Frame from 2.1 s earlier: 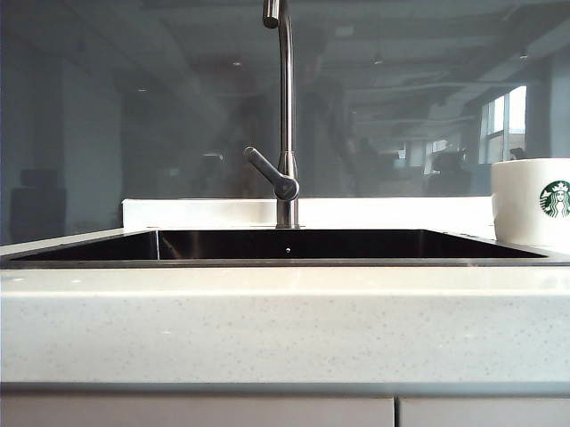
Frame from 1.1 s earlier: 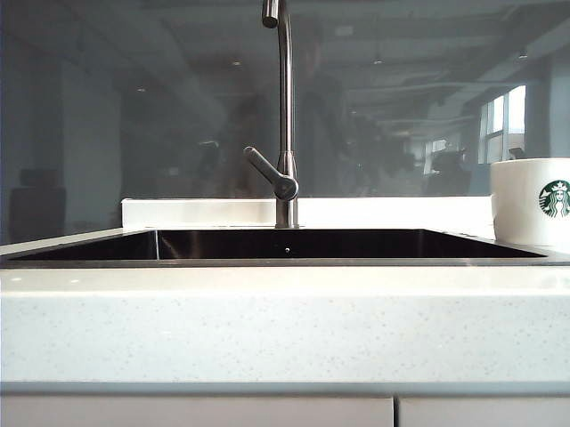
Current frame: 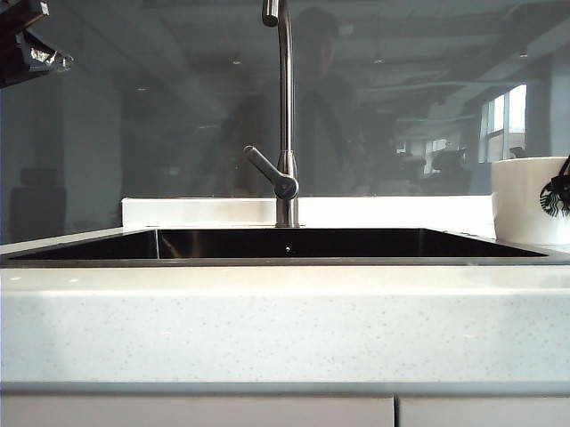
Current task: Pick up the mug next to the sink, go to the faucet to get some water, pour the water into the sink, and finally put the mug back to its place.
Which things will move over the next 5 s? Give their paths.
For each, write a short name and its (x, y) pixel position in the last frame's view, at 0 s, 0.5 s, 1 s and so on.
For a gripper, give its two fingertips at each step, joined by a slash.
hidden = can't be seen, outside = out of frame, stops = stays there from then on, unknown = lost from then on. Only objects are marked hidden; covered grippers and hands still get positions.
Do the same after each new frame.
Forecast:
white Starbucks mug: (536, 202) (532, 201) (528, 200) (465, 109) (385, 68) (326, 60) (290, 53) (271, 56) (269, 47) stops
robot's left gripper: (69, 66)/(72, 65) (70, 68)/(72, 67) (70, 73)/(73, 72) (121, 136)/(123, 135) (209, 146)/(218, 131) (247, 157)/(260, 144) (256, 157)/(267, 144) (257, 156)/(267, 142) (263, 156)/(267, 140) (262, 153)/(267, 139) (258, 158)/(267, 148)
robot's right gripper: outside outside outside (543, 145)/(547, 146) (414, 79)/(418, 81) (373, 85)/(377, 87) (328, 84)/(331, 85) (310, 82)/(313, 83) (309, 69)/(312, 71) stops

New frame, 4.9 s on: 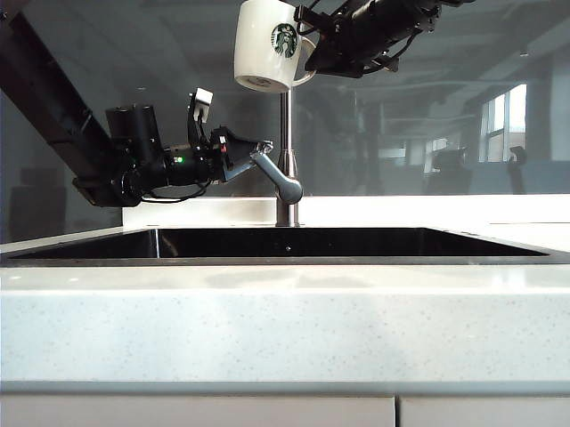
white Starbucks mug: (269, 45) (270, 46) (270, 47) (271, 49) (277, 53) (313, 70) (352, 94) (377, 107) (377, 85) (378, 78) (378, 89)
robot's left gripper: (261, 154)/(269, 143) (244, 160)/(255, 151) (244, 159)/(256, 151) (236, 156)/(252, 152) (225, 145)/(241, 139) (201, 127)/(201, 126) (194, 68)/(194, 67) (192, 55)/(192, 54) stops
robot's right gripper: (310, 68)/(313, 69) (310, 68)/(313, 69) (310, 68)/(313, 70) (310, 71)/(313, 72) (311, 72)/(314, 74) (354, 68)/(358, 68) (383, 78)/(387, 77) (382, 69)/(383, 66) (370, 45)/(370, 41) (358, 32)/(357, 28) (369, 32)/(369, 28)

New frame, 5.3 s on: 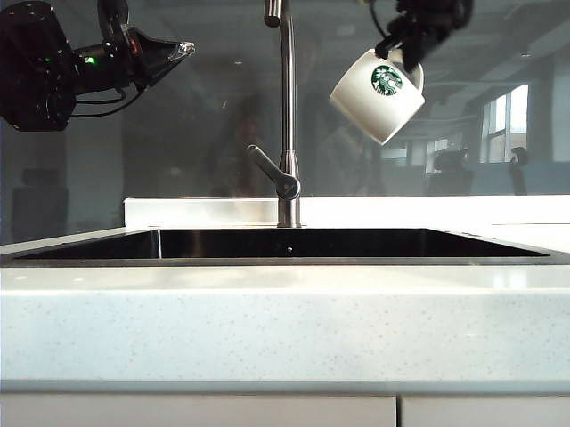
white Starbucks mug: (379, 96) (417, 103) (490, 155) (514, 175) (525, 193) (529, 195) (530, 196) (532, 200) stops
robot's right gripper: (410, 70)/(413, 68) (460, 101)/(464, 101) (553, 164)/(557, 165) outside outside outside outside outside outside outside outside

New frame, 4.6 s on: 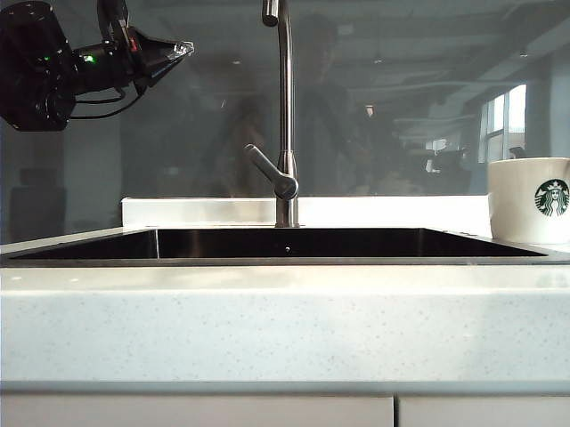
robot's left gripper: (191, 48)/(191, 47) (192, 56)/(192, 54) (193, 59)/(193, 57) stops

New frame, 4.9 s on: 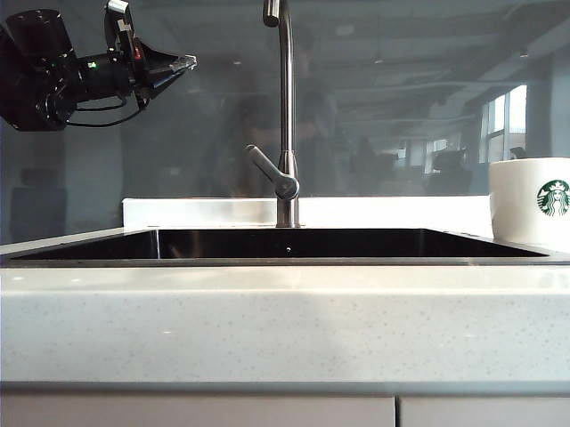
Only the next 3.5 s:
robot's left gripper: (193, 62)/(193, 61) outside outside outside outside outside outside outside

